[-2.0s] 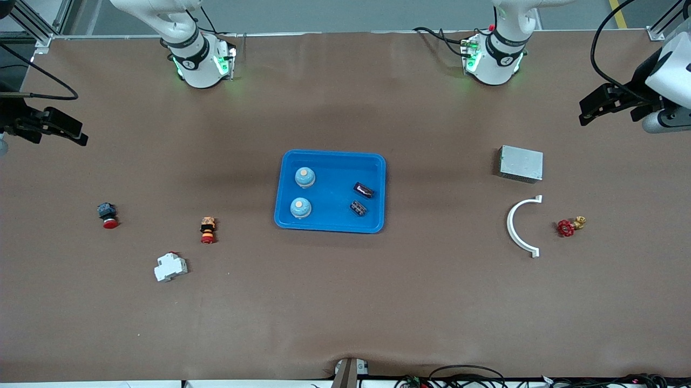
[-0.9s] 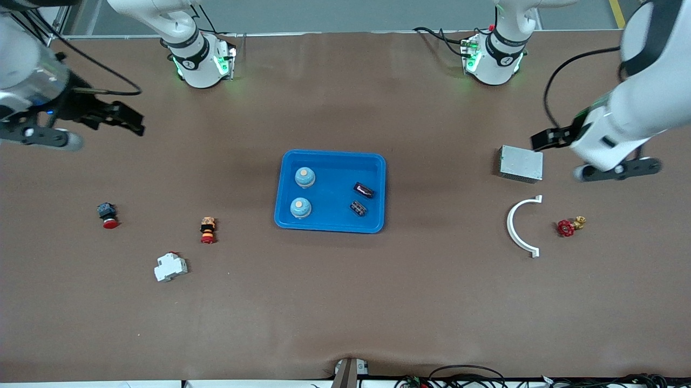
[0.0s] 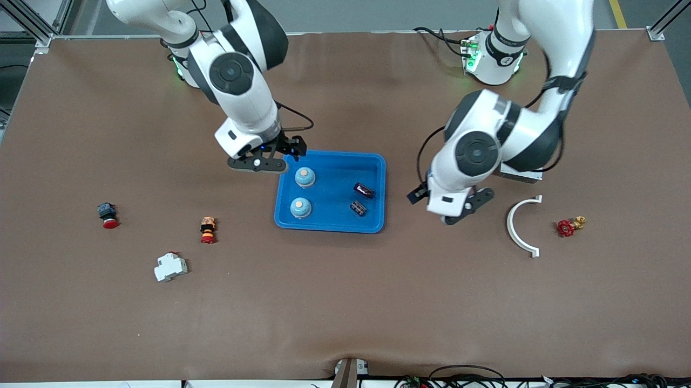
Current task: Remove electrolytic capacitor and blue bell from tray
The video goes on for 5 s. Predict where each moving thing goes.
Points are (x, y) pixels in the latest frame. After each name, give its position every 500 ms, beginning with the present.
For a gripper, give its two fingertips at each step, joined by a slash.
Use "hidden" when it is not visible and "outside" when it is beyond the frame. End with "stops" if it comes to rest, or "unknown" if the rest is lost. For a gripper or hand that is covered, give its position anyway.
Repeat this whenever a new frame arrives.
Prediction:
blue bell: (304, 177) (304, 177) hidden hidden hidden hidden hidden hidden (185, 199) (144, 219) (144, 227)
larger dark electrolytic capacitor: (364, 190) (364, 190) (364, 190) (364, 190) (364, 190) (365, 189) (371, 187) (410, 191) (465, 197) (505, 202) (522, 208)
robot's left gripper: (418, 195)/(445, 177) (379, 208)/(398, 189) (368, 210)/(380, 194) (362, 201)/(372, 186) (364, 196)/(373, 182) (365, 194)/(370, 186) (367, 195)/(373, 186) (408, 201)/(412, 191) (467, 204)/(471, 194) (508, 209)/(513, 200) (530, 215)/(536, 207)
robot's right gripper: (262, 154)/(296, 156) (281, 166)/(311, 167) (286, 177)/(314, 178) (287, 181)/(314, 182) (288, 180)/(315, 180) (296, 175)/(320, 175) (298, 175)/(316, 175) (271, 166)/(293, 165) (167, 201)/(191, 194) (119, 229)/(142, 219) (138, 227)/(158, 218)

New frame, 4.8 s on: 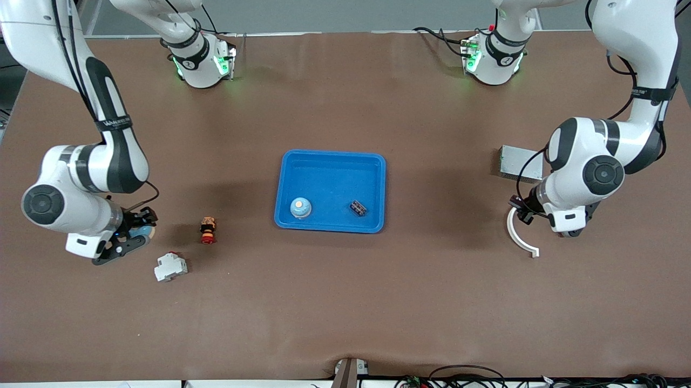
blue bell: (142, 228) (147, 223) (152, 218) (155, 216) (157, 216) (158, 216) hidden (158, 216) stops
larger dark electrolytic capacitor: (519, 205) (527, 212) (534, 220) (538, 225) stops
robot's left gripper: (521, 212)/(527, 203) (538, 222)/(544, 213) (540, 230)/(546, 222) (538, 232)/(545, 223) (539, 240)/(555, 218) (522, 236)/(541, 214) (479, 232)/(498, 209) (426, 218)/(445, 196) (380, 215)/(398, 193) (356, 218)/(374, 199) (355, 215)/(368, 202)
robot's right gripper: (132, 233)/(153, 223) (141, 220)/(160, 211) (139, 217)/(157, 208) (148, 218)/(165, 209) (147, 220)/(167, 209) (141, 215)/(166, 203) (173, 203)/(206, 200) (240, 207)/(273, 209) (268, 219)/(298, 221) (276, 216)/(305, 217) (285, 208)/(313, 208)

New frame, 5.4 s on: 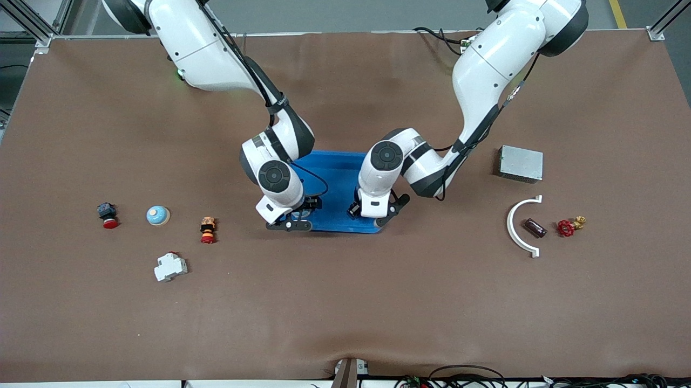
blue bell: (300, 208) (300, 208) hidden hidden (154, 236) (112, 258) (117, 267) stops
smaller dark electrolytic capacitor: (358, 208) (356, 210) (359, 216) (395, 221) (439, 223) (481, 220) (497, 218) (494, 222) stops
robot's left gripper: (354, 216)/(367, 204) (355, 214)/(362, 208) (359, 221)/(366, 214) (391, 229)/(397, 220) (434, 228)/(441, 218) (485, 226)/(492, 216) (496, 221)/(501, 212) (494, 226)/(500, 219) (491, 229)/(497, 222) (495, 243)/(512, 224) (510, 248)/(534, 229)
robot's right gripper: (286, 207)/(313, 207) (291, 208)/(311, 208) (287, 210)/(307, 209) (222, 216)/(245, 210) (141, 238)/(163, 226) (101, 267)/(119, 251) (109, 276)/(125, 260) (107, 281)/(123, 264) (108, 282)/(124, 264) (107, 280)/(128, 256) (113, 247)/(137, 228)

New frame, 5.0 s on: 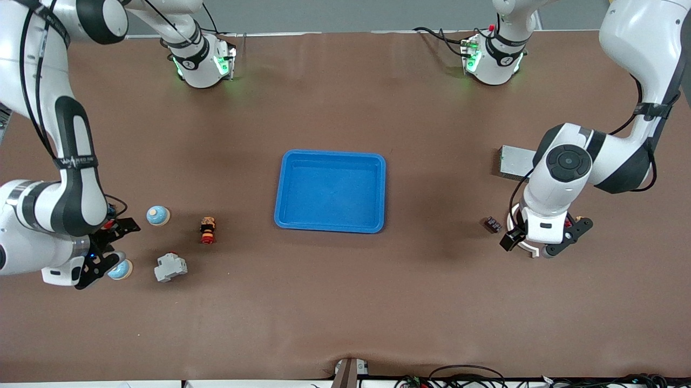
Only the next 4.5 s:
robot's left gripper: (510, 248)/(534, 229) (533, 241)/(565, 223) (559, 226)/(594, 212) (565, 198)/(605, 186) (578, 167)/(621, 156) (604, 143)/(652, 136) (606, 122)/(656, 120) (582, 119)/(629, 115) (579, 121)/(625, 118) (578, 125)/(624, 121)
robot's right gripper: (113, 246)/(137, 227) (118, 201)/(151, 190) (117, 153)/(152, 148) (100, 144)/(136, 140) (56, 154)/(98, 154) (54, 162)/(96, 163) (40, 168)/(84, 167) (42, 164)/(85, 162) stops

